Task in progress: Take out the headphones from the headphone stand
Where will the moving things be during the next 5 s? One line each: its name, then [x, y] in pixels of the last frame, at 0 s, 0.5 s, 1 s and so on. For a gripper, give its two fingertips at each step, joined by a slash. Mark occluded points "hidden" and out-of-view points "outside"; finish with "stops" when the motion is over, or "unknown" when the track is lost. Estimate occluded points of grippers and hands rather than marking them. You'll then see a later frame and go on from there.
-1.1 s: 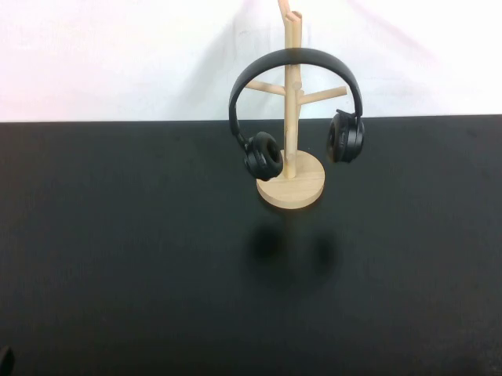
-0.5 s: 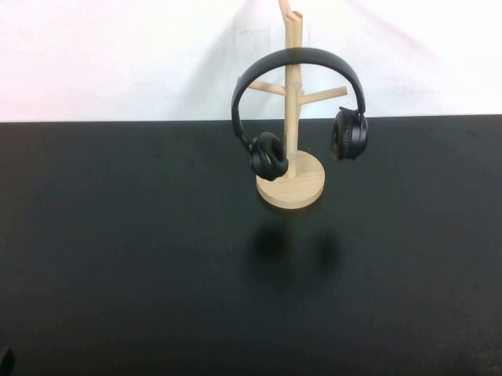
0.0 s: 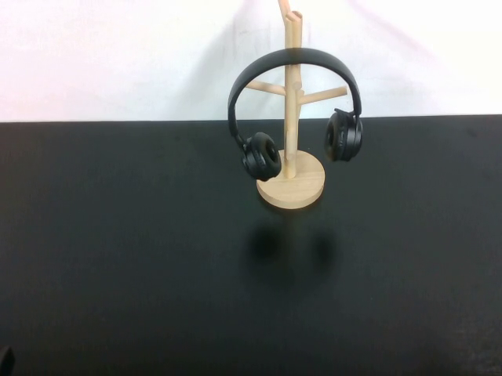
black headphones: [295, 114] [296, 114] [297, 114] [296, 115] [295, 115] [295, 115] [295, 115] [299, 119] [311, 129] [325, 131] [325, 240]
black robot gripper: outside outside outside outside outside [374, 61]/[340, 115] [347, 53]/[324, 99] [330, 51]/[317, 82] [329, 56]/[325, 67] [353, 34]/[347, 47] [371, 169]/[366, 179]

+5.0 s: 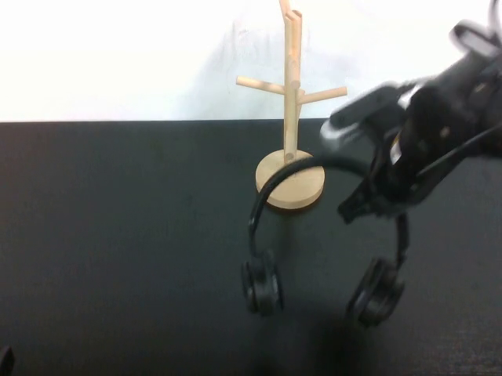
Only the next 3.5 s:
black headphones: [325, 240] [309, 291] [306, 292] [304, 293] stops
black robot gripper: [371, 169]/[366, 179] [354, 236]/[347, 245] outside outside outside outside outside outside

